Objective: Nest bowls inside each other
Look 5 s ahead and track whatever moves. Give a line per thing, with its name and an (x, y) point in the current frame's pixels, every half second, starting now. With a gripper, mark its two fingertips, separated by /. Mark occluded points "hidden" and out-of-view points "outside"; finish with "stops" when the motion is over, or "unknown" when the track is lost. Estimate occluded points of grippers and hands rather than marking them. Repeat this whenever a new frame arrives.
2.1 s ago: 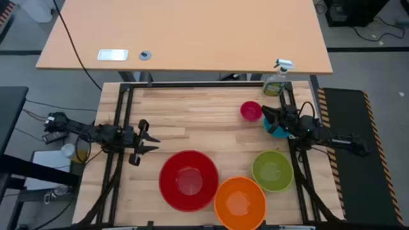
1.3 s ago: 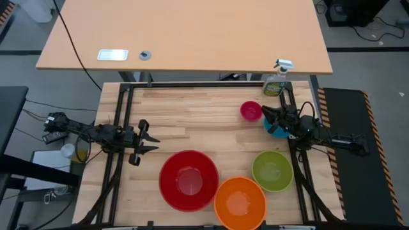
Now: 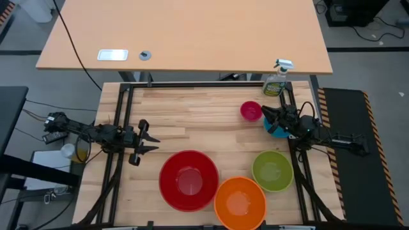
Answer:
orange bowl: (240, 203) (240, 203) (240, 203) (240, 203) (240, 203) (240, 203) (241, 202) (225, 192) (197, 175) stops
robot's left gripper: (160, 142)/(158, 148) (159, 141)/(158, 146) (159, 133)/(159, 138) (164, 132)/(164, 138) (164, 122)/(165, 132) (164, 120)/(165, 130) (164, 120)/(165, 130) (165, 122)/(166, 132) (160, 122)/(161, 131) stops
robot's right gripper: (262, 108)/(263, 106) (267, 102)/(268, 101) (248, 115)/(249, 113) (236, 159)/(237, 157) (237, 181)/(240, 173) (238, 182)/(239, 176) (242, 179)/(242, 178) (237, 166)/(237, 165) (204, 151)/(204, 150) (195, 154)/(196, 153) (203, 158)/(205, 153)

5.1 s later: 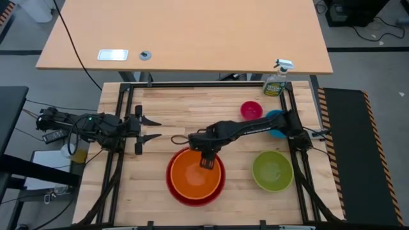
green bowl: (272, 171) (272, 171) (272, 171) (271, 172) (266, 178) (243, 180) (221, 178) (199, 175) stops
robot's left gripper: (161, 125)/(161, 134) (161, 125)/(161, 134) (165, 127)/(165, 136) (166, 127)/(166, 137) (162, 133)/(161, 143) (162, 133)/(161, 143) (157, 122)/(157, 132) stops
robot's right gripper: (206, 155)/(208, 148) (237, 153)/(239, 146) (263, 156)/(264, 147) (263, 157)/(262, 150) (263, 160)/(263, 159) (249, 164)/(249, 163) (205, 157)/(205, 157) (205, 156)/(205, 156) (208, 158)/(209, 152) (233, 135)/(236, 129) (267, 138)/(272, 134)

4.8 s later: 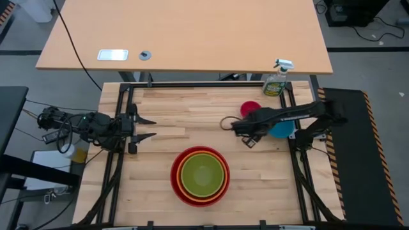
blue bowl: (279, 123) (278, 124) (277, 125) (244, 135) (211, 146) (204, 169) (201, 175) stops
robot's right gripper: (257, 135)/(261, 131) (273, 140)/(277, 134) (268, 137)/(269, 134) (266, 133)/(267, 132) (214, 161)/(214, 160) (209, 184)/(209, 183) (212, 190)/(210, 184) (223, 165)/(224, 156) (246, 140)/(248, 133) (250, 126)/(252, 118) (248, 121)/(249, 115)

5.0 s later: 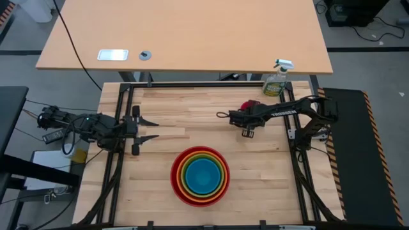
small pink bowl: (251, 111) (244, 114) (233, 131) (220, 151) (207, 171) (205, 176) stops
robot's right gripper: (248, 121)/(249, 115) (246, 124)/(246, 123) (220, 154)/(220, 153) (208, 184)/(207, 183) (212, 185)/(211, 181) (212, 180)/(210, 170) (215, 169)/(215, 161) (230, 143)/(231, 137) (250, 123)/(252, 118) stops

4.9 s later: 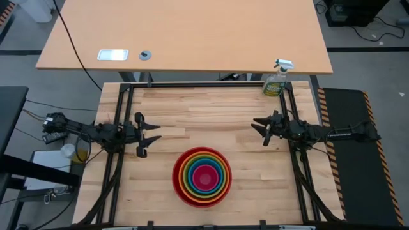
robot's left gripper: (160, 128)/(161, 136) (155, 129)/(155, 138) (156, 134)/(155, 143) stops

